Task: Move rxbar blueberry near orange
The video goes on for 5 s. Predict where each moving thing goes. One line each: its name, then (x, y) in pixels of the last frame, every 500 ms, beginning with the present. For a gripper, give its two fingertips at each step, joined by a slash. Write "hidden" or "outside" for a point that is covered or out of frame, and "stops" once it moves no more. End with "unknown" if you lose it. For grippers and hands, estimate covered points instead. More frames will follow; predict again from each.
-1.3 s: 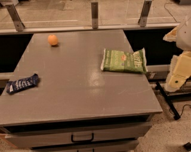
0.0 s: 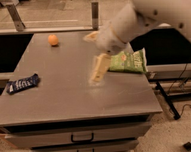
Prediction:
dark blue rxbar blueberry bar: (23, 84) (23, 84) (23, 84) (23, 84) (23, 84) (23, 84) (23, 84) (23, 84) (24, 83) (32, 78) (47, 67)
robot gripper with yellow fingers: (93, 83)/(84, 39) (76, 82)/(66, 35) (70, 81)/(58, 32) (49, 85)/(36, 37) (27, 87)/(16, 42) (22, 94)/(16, 52) (23, 97)/(21, 60) (28, 95)/(28, 68) (30, 85)/(31, 73) (38, 80)/(39, 69) (51, 68)/(53, 58)

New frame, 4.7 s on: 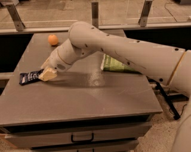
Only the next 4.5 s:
dark blue rxbar blueberry bar: (35, 76) (53, 62) (62, 54) (65, 50) (69, 46) (72, 44) (73, 42) (73, 45) (72, 47) (72, 47)
robot gripper with yellow fingers: (40, 78)/(41, 68) (57, 63)/(58, 53) (64, 55)/(66, 45) (67, 51)/(69, 41) (71, 47)/(73, 38) (74, 45)/(76, 36) (75, 44)/(77, 35) (75, 48)/(79, 31) (75, 52)/(81, 26) (86, 44)/(94, 11)

